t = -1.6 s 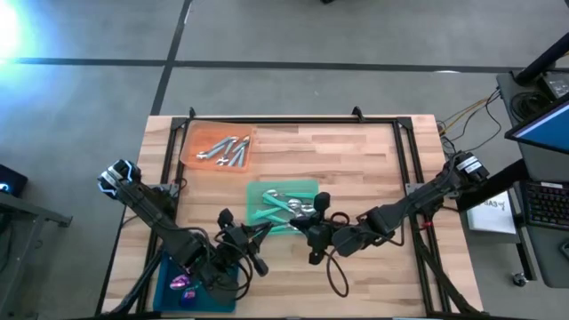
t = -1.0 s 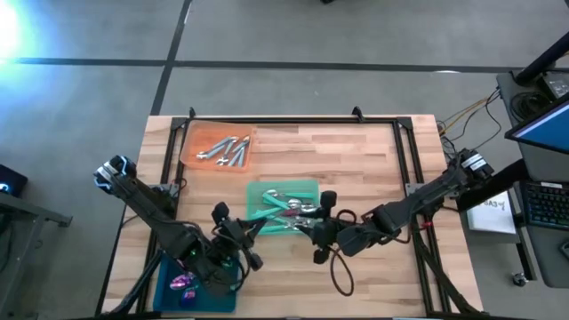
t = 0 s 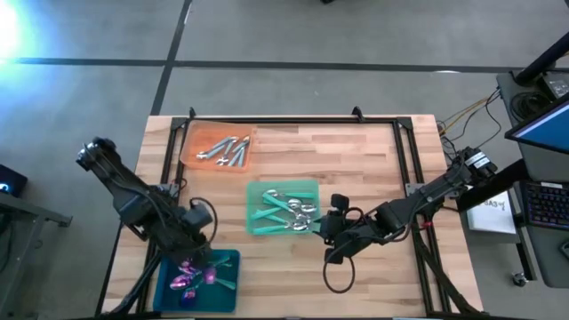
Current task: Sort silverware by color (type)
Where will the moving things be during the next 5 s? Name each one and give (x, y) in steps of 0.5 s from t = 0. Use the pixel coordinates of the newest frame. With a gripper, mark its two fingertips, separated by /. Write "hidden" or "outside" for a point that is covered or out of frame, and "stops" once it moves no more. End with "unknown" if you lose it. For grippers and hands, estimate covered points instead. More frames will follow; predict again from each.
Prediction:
iridescent purple spoon: (204, 265) (195, 269) (188, 273) (193, 273) (197, 273) stops
robot's left gripper: (211, 243)/(211, 243) (178, 251)/(178, 251) (191, 255)/(191, 255) (197, 257)/(198, 259) (211, 269)/(212, 276) (235, 258)/(235, 265) (236, 238)/(236, 245) stops
robot's right gripper: (314, 231)/(315, 223) (315, 230)/(316, 223) (317, 230)/(318, 222) (318, 230)/(318, 222) (318, 230)/(318, 222) (329, 224)/(329, 216) (349, 199)/(350, 191) (354, 197)/(356, 191) (354, 200)/(356, 195) (357, 194)/(359, 189) (356, 198)/(358, 194)

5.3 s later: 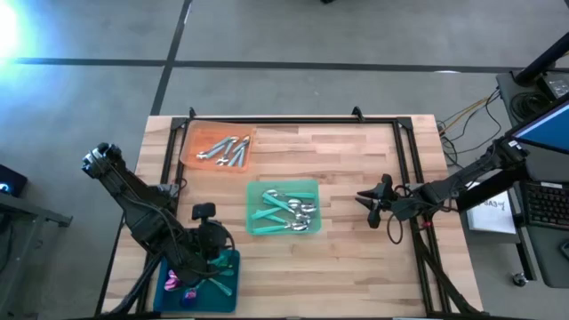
robot's left gripper: (231, 237)/(232, 244) (233, 236)/(234, 244) (234, 237)/(234, 244) (235, 235)/(235, 242) (242, 223)/(243, 231) (255, 229)/(255, 236) (235, 210)/(235, 217) (228, 204)/(228, 210) (223, 188)/(224, 194) (220, 165)/(223, 169) (216, 159)/(218, 163)
robot's right gripper: (356, 198)/(357, 194) (355, 188)/(357, 184) (362, 162)/(365, 161) (375, 146)/(378, 145) stops

